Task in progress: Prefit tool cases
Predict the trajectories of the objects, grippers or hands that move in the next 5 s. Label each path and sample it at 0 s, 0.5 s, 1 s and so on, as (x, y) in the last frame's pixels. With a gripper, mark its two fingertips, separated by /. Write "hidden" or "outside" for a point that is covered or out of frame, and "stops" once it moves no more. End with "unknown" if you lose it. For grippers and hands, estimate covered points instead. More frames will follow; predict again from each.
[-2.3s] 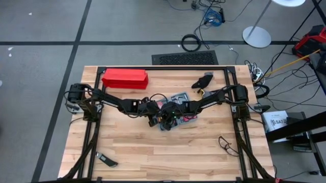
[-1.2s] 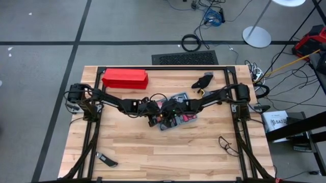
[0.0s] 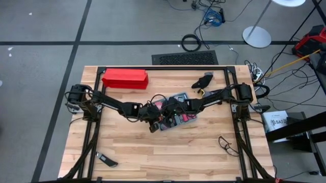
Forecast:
robot's left gripper: (159, 119)/(159, 119) (159, 119)/(159, 119) (158, 119)/(158, 119) (158, 119)/(158, 119) (158, 119)/(158, 119) (158, 119)/(158, 119) (158, 119)/(158, 119) (159, 118)/(159, 118) (155, 110)/(155, 110) (143, 89)/(143, 89) (138, 89)/(138, 89)
robot's right gripper: (159, 113)/(159, 113) (159, 115)/(159, 115) (158, 114)/(158, 114) (160, 115)/(160, 115) (158, 115)/(158, 115) (162, 114)/(162, 114) (161, 115)/(161, 115) (161, 111)/(161, 111) (178, 106)/(178, 106) (203, 101)/(203, 101) (200, 100)/(200, 100)

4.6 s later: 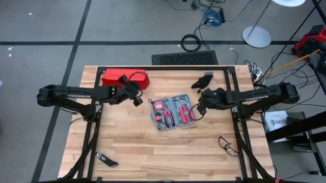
robot's left gripper: (140, 86)/(140, 86) (138, 89)/(138, 89) (143, 87)/(143, 87) (144, 101)/(144, 101) (147, 105)/(147, 105) (150, 107)/(150, 107) (150, 107)/(150, 107) (152, 103)/(152, 103) (154, 103)/(154, 103) stops
robot's right gripper: (204, 100)/(204, 100) (200, 100)/(200, 100) (199, 96)/(199, 96) (196, 105)/(196, 105) (192, 108)/(192, 108) (189, 111)/(189, 111) (189, 110)/(189, 110) (189, 110)/(189, 110) (184, 108)/(184, 108) (183, 108)/(183, 108) (197, 107)/(197, 107)

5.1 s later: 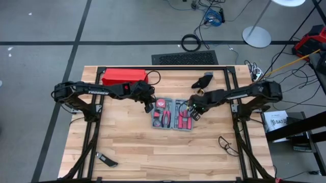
robot's left gripper: (156, 101)/(156, 101) (146, 108)/(146, 108) (151, 111)/(151, 111) (152, 111)/(152, 111) (153, 111)/(153, 111) (154, 110)/(154, 110) (160, 109)/(160, 109) (163, 108)/(163, 108) (169, 114)/(169, 114) stops
robot's right gripper: (197, 110)/(197, 110) (194, 112)/(194, 112) (191, 112)/(191, 112) (191, 112)/(191, 112) (191, 112)/(191, 112) (191, 112)/(191, 112) (185, 112)/(185, 112) (184, 112)/(184, 112) (185, 112)/(185, 112) (186, 110)/(186, 110) (184, 109)/(184, 109)

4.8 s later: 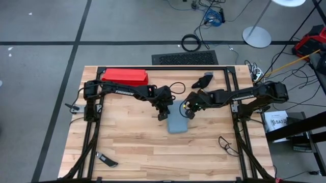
grey-blue tool case with pink tools: (177, 117) (175, 117) (171, 117) stops
robot's left gripper: (169, 113)/(169, 113) (168, 113)/(168, 113) (165, 106)/(165, 106) (164, 109)/(164, 109) (163, 104)/(163, 104) (153, 110)/(153, 110) (161, 116)/(161, 116) (156, 104)/(156, 104) (123, 108)/(123, 108) (128, 117)/(128, 117) (131, 114)/(131, 114)
robot's right gripper: (187, 106)/(187, 106) (182, 113)/(182, 113) (178, 112)/(178, 112) (173, 111)/(173, 111) (174, 108)/(174, 108) (181, 116)/(181, 116) (195, 109)/(195, 109) (200, 98)/(200, 98) (230, 103)/(230, 103) (210, 107)/(210, 107) (206, 111)/(206, 111)

